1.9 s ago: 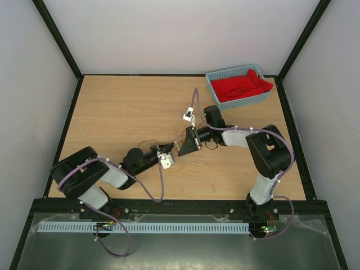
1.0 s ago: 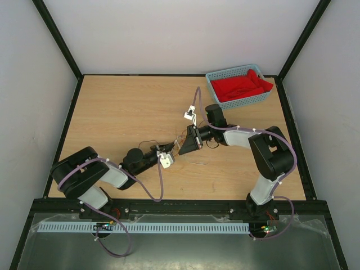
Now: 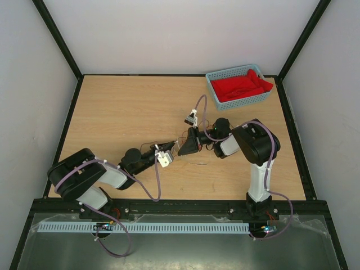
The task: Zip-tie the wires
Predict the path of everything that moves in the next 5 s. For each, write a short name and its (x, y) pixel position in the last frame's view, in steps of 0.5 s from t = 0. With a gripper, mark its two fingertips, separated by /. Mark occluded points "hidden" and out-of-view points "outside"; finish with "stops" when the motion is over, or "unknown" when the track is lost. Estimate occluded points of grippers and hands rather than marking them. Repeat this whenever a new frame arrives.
white zip tie: (178, 146) (175, 144) (173, 142) (170, 143) (171, 150) (172, 152) (172, 153) (173, 155) stops
robot's left gripper: (175, 142)/(175, 142) (170, 137)/(170, 137) (167, 135)/(167, 135) (166, 135)/(166, 135) (167, 141)/(168, 141) (168, 141)/(169, 142) (168, 141)/(169, 141) (171, 143)/(171, 143) (170, 150)/(170, 150) stops
robot's right gripper: (178, 153)/(178, 153) (178, 153)/(178, 153) (177, 145)/(177, 145) (175, 155)/(175, 155) (175, 165)/(175, 165) (174, 170)/(174, 170) (174, 171)/(174, 171) (174, 170)/(174, 170) (173, 174)/(173, 174) (172, 169)/(172, 169) (170, 164)/(170, 164)

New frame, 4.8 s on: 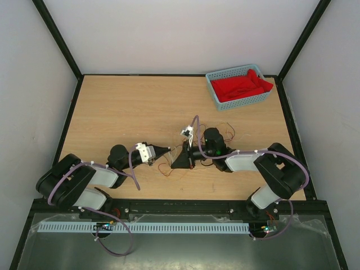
robot's right gripper: (171, 166)/(171, 166) (170, 162)/(170, 162) (170, 161)/(170, 161) (170, 161)/(170, 161) (171, 160)/(171, 160) (171, 160)/(171, 160) (171, 160)/(171, 160) (170, 157)/(170, 157) (172, 157)/(172, 157) (173, 159)/(173, 159) (174, 161)/(174, 161)

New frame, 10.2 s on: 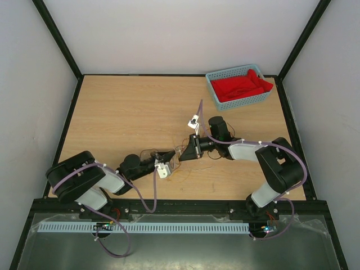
robot's right gripper: (179, 159)/(179, 159) (179, 160)/(180, 159) (180, 160)/(180, 159) (179, 156)/(180, 154) (179, 153)/(182, 150) (179, 150)/(181, 146) (178, 149)/(180, 146) (177, 149)/(179, 147) stops

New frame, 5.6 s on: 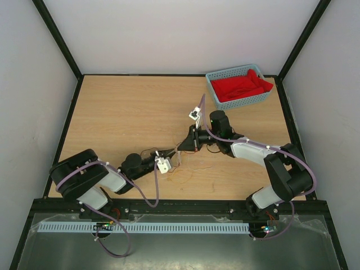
white zip tie: (179, 156) (181, 156) (182, 154) (183, 153) (184, 152) (184, 152) (184, 151) (184, 149) (184, 147) stops
robot's left gripper: (175, 149)/(176, 152) (164, 138)/(173, 149) (154, 138)/(162, 144) (177, 145)/(183, 150) (182, 142)/(187, 146) (185, 140)/(189, 143) (186, 138)/(189, 141) (187, 139)/(188, 139) (186, 139)/(187, 139) (181, 144)/(182, 144) (182, 143)/(182, 143)
robot's right gripper: (178, 148)/(178, 148) (178, 143)/(178, 143) (177, 141)/(177, 141) (186, 139)/(186, 139) (186, 138)/(186, 138) (187, 139)/(187, 139) (187, 138)/(187, 138) (186, 138)/(186, 138) (186, 135)/(186, 135) (187, 125)/(187, 125) (184, 133)/(188, 134)

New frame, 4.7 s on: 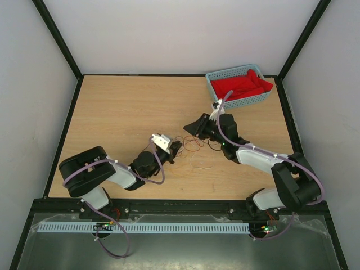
robot's left gripper: (181, 142)/(182, 143) (182, 143)/(183, 143) (182, 143)/(183, 144) (182, 143)/(183, 143) (181, 144)/(182, 144) (180, 144)/(180, 144) (176, 138)/(177, 139) (176, 137)/(176, 137) (175, 137)/(176, 137) (174, 135)/(175, 135) (173, 139)/(174, 139)
robot's right gripper: (184, 127)/(187, 128) (184, 137)/(188, 137) (181, 141)/(184, 141) (181, 141)/(181, 141) (183, 138)/(183, 138) (184, 134)/(187, 134) (186, 145)/(190, 143) (180, 147)/(184, 145) (180, 145)/(184, 142) (180, 147)/(185, 140) (177, 152)/(180, 145)

